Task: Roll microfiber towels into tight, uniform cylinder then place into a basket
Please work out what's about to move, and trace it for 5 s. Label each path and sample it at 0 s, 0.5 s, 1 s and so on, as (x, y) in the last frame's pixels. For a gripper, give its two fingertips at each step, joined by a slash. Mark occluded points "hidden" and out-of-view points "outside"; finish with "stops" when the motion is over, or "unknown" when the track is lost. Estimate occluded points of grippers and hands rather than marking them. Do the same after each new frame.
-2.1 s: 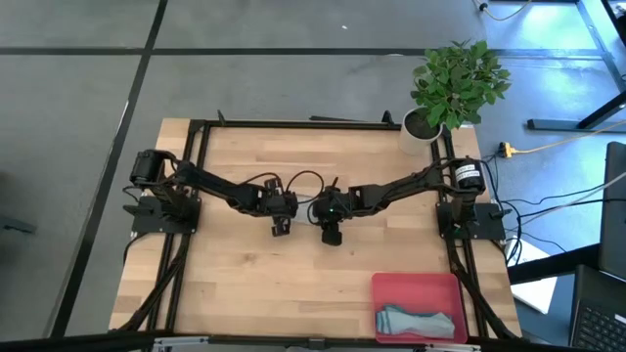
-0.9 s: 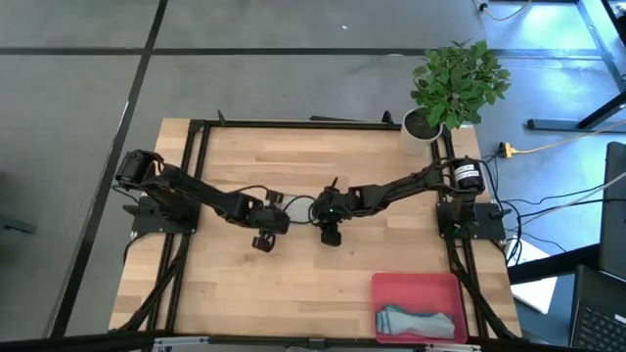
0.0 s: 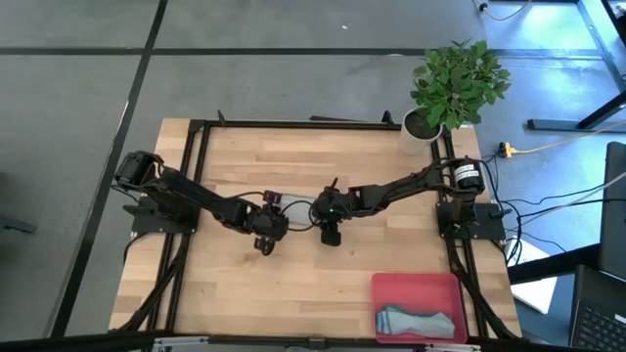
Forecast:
robot's left gripper: (283, 216)/(282, 223) (280, 212)/(279, 218) (279, 213)/(279, 214) (278, 214)/(278, 214) (278, 214)/(278, 214) (278, 214)/(278, 214) (278, 214)/(278, 214) (278, 215)/(278, 215) (278, 215)/(278, 215) (276, 220)/(276, 220) (274, 243)/(274, 243)
robot's right gripper: (318, 228)/(318, 219) (317, 228)/(318, 219) (315, 224)/(316, 215) (316, 234)/(315, 223) (317, 226)/(317, 216) (315, 220)/(315, 210) (311, 217)/(311, 207) (313, 216)/(312, 206) (315, 208)/(315, 203) (314, 221)/(313, 220) (313, 239)/(313, 237)

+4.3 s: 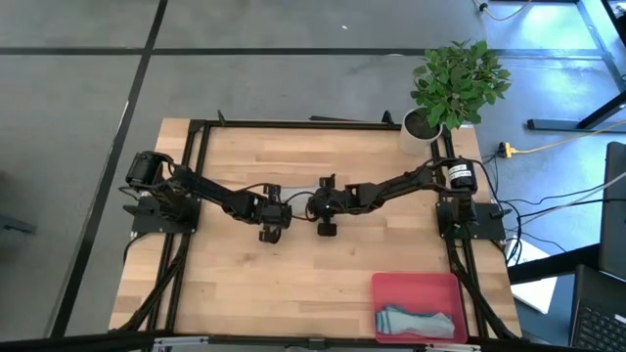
light gray microfiber towel: (299, 203) (299, 209) (298, 215) (297, 220) (298, 222) (298, 223) (298, 223) (298, 223) stops
robot's left gripper: (278, 216)/(278, 216) (275, 236)/(275, 236) (273, 244)/(273, 244) (273, 242)/(273, 242) (276, 242)/(276, 242) (277, 240)/(277, 240) (279, 238)/(278, 242) (277, 240)/(277, 240) (279, 231)/(279, 231) (279, 225)/(279, 225) (285, 212)/(285, 212)
robot's right gripper: (314, 212)/(314, 211) (314, 236)/(313, 235) (310, 237)/(310, 235) (306, 222)/(306, 221) (313, 235)/(313, 233) stops

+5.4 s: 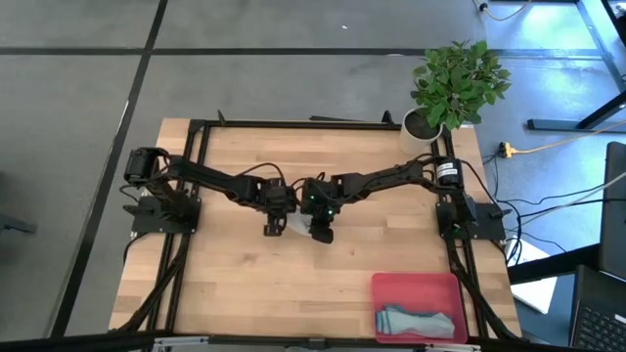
robot's right gripper: (314, 236)/(314, 235) (313, 232)/(313, 230) (312, 225)/(312, 223) (313, 210)/(314, 208) (312, 212)/(313, 210) (312, 215)/(313, 207) (317, 212)/(318, 203) (334, 198)/(336, 188) (351, 202)/(354, 193) (355, 201)/(358, 191) (336, 214)/(338, 204)

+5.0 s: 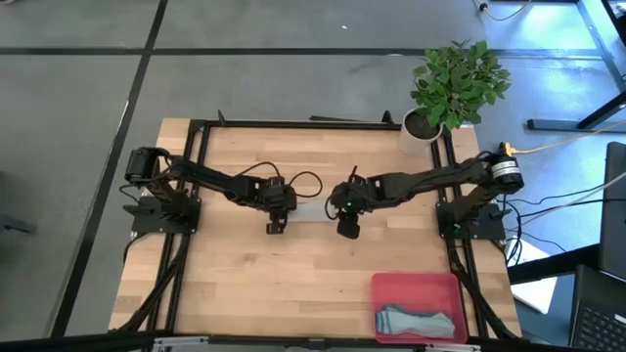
robot's right gripper: (336, 214)/(338, 204) (330, 215)/(332, 205) (328, 215)/(329, 204) (321, 214)/(323, 204) (320, 221)/(322, 207) (317, 225)/(320, 201) (314, 223)/(316, 199) stops

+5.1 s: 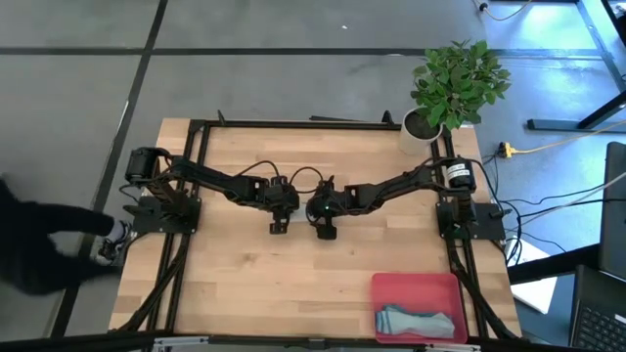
light gray microfiber towel: (302, 211) (301, 210) (302, 207) (302, 206) (302, 206) (303, 206) (314, 200) (351, 198) (387, 248) (409, 286) (410, 291)
robot's left gripper: (293, 207)/(293, 211) (293, 207)/(293, 211) (293, 207)/(293, 211) (293, 207)/(293, 211) (294, 207)/(294, 211) (292, 205)/(293, 212) (278, 195)/(279, 203) (275, 197)/(276, 206) (277, 210)/(277, 219) (279, 222)/(277, 232) (280, 226)/(278, 235)
robot's right gripper: (312, 222)/(312, 199) (313, 220)/(316, 199) (314, 216)/(315, 206) (314, 213)/(315, 210) (314, 213)/(315, 210) (314, 212)/(315, 209) (317, 206)/(318, 202) (352, 201)/(353, 197) (390, 252)/(391, 249) (413, 292)/(414, 288) (413, 295)/(415, 291)

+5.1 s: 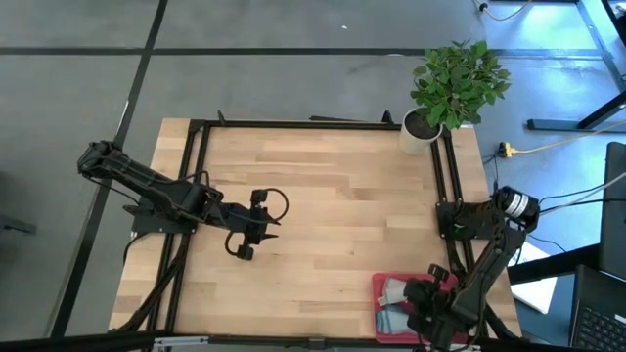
robot's left gripper: (280, 225)/(278, 235) (280, 226)/(278, 235) (279, 225)/(277, 235) (279, 220)/(277, 230) (266, 197)/(266, 207) (251, 190)/(251, 191) (242, 190)/(242, 190) (250, 192)/(250, 192) (251, 190)/(251, 190) (249, 180)/(249, 180) (250, 181)/(250, 181)
robot's right gripper: (414, 296)/(416, 291) (411, 298)/(416, 287) (414, 303)/(421, 288) (408, 291)/(415, 276) (387, 230)/(395, 215) (394, 193)/(395, 192) (389, 223)/(389, 223) (384, 226)/(384, 226) (383, 221)/(383, 221) (383, 222)/(383, 222) (389, 238)/(389, 238)

